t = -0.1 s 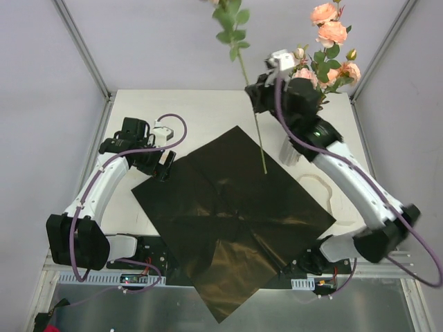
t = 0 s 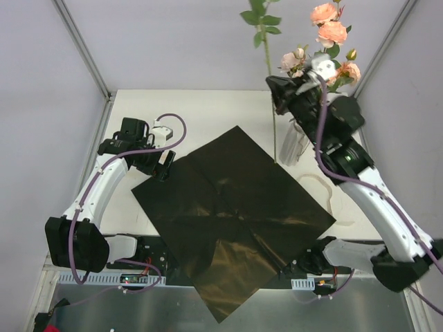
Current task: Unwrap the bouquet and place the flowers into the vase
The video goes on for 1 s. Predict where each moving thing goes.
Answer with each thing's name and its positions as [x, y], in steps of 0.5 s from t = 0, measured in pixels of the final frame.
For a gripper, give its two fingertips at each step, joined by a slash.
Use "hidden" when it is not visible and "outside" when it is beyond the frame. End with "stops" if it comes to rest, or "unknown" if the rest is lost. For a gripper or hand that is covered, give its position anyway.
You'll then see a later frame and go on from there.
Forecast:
long-stemmed flower with green leaves: [268, 62] [343, 60] [342, 59]
robot's right gripper: [268, 78]/[268, 78] [340, 60]/[340, 60] [342, 52]/[342, 52]

